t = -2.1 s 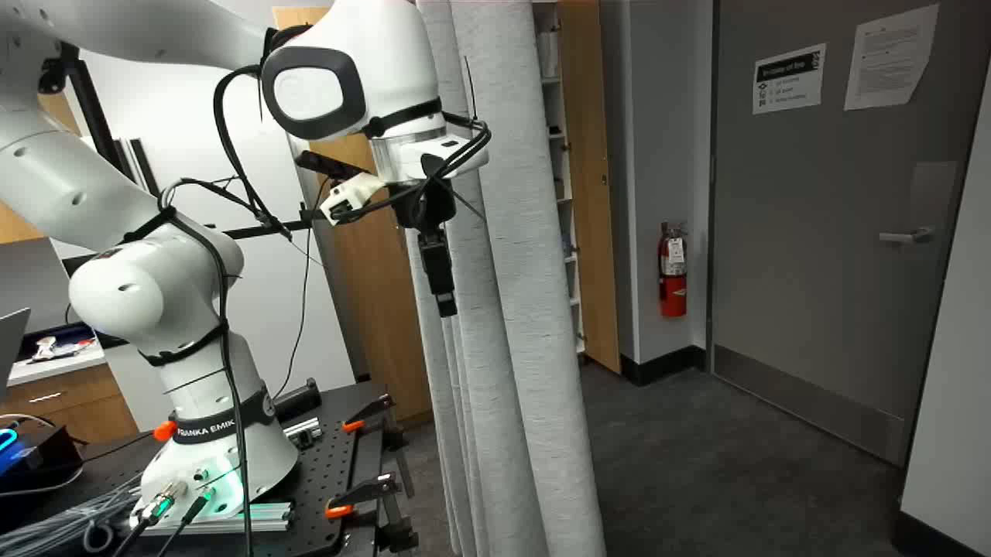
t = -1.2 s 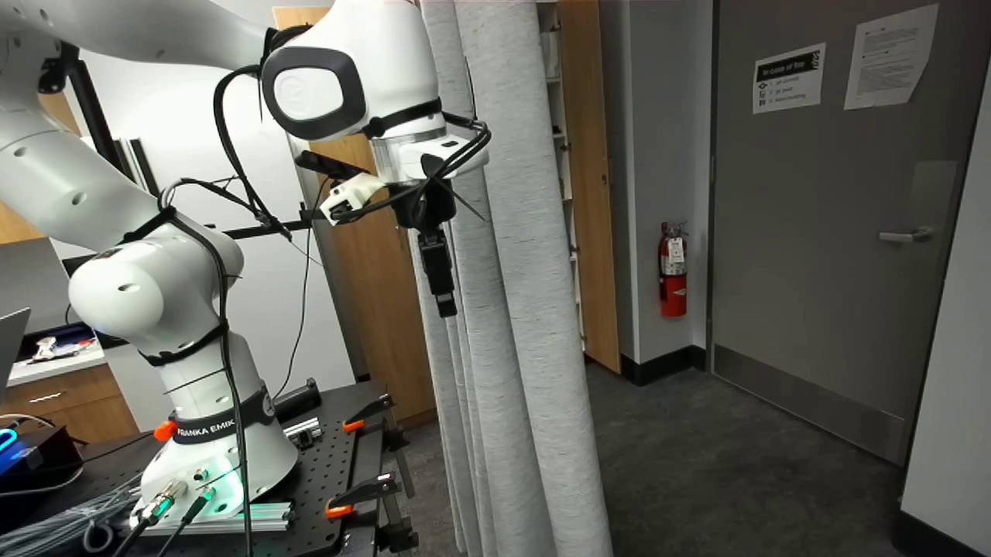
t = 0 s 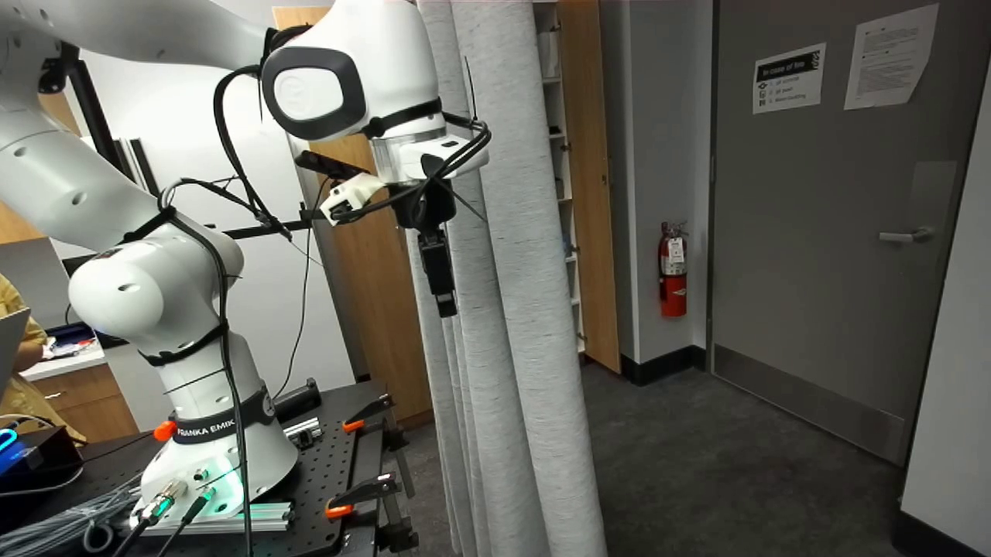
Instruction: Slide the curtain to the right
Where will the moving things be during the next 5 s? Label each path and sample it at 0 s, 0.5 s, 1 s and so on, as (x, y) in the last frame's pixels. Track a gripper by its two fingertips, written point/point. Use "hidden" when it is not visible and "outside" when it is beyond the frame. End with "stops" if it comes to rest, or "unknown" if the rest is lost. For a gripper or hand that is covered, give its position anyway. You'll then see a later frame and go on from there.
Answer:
gripper: (448, 314)/(442, 288) (449, 313)/(442, 287) (450, 307)/(436, 288) (462, 284)/(435, 276) (486, 229)/(454, 235) (492, 207)/(461, 216) (498, 202)/(467, 212) (514, 170)/(484, 182) (517, 128)/(490, 145) (506, 75)/(481, 99) (500, 17)/(479, 49)

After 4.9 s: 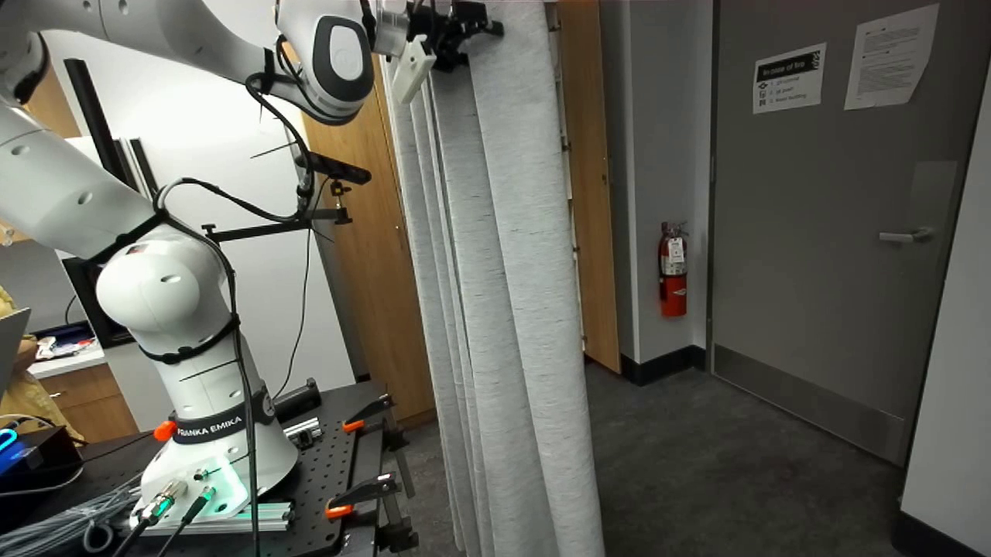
grey curtain: (497, 277) (500, 277) (505, 278) (502, 274) (499, 270) (507, 267) (557, 269) (625, 270) (658, 270) (680, 270) (703, 269)
gripper: (499, 32)/(477, 61) outside/(483, 29) outside/(488, 22) (506, 1)/(501, 12) outside outside outside outside outside stops

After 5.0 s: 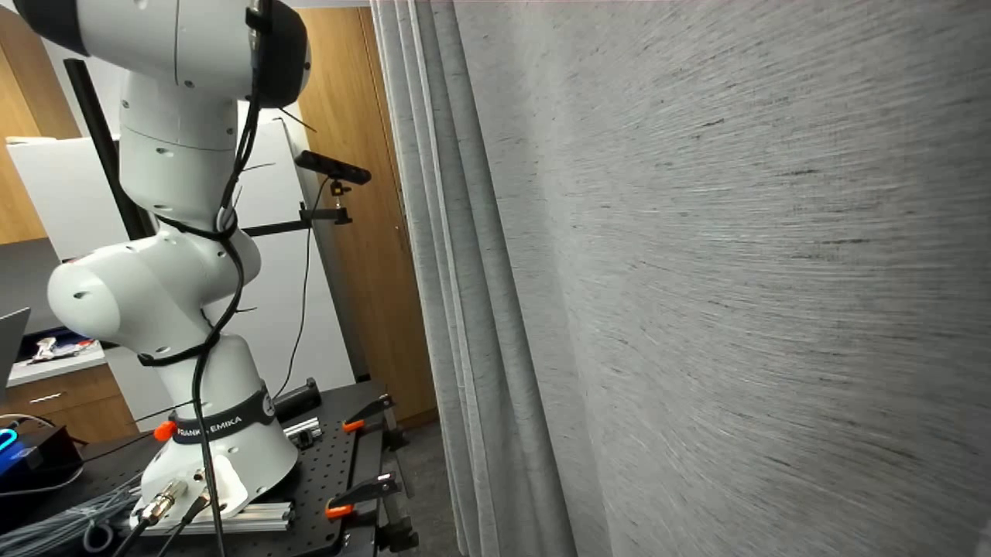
grey curtain: (703, 269) (704, 269) (703, 269) (701, 269) (703, 269) (704, 269) (704, 269) (699, 268) (695, 268) (678, 263) (674, 263)

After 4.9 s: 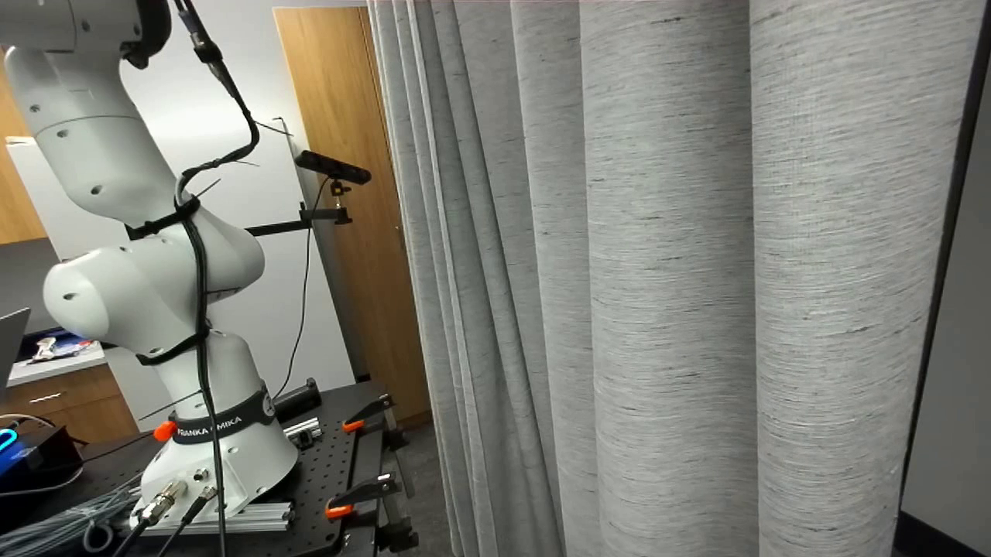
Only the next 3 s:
gripper: outside outside (506, 12)/(451, 46) (537, 80)/(485, 100) (537, 85)/(488, 107) stops

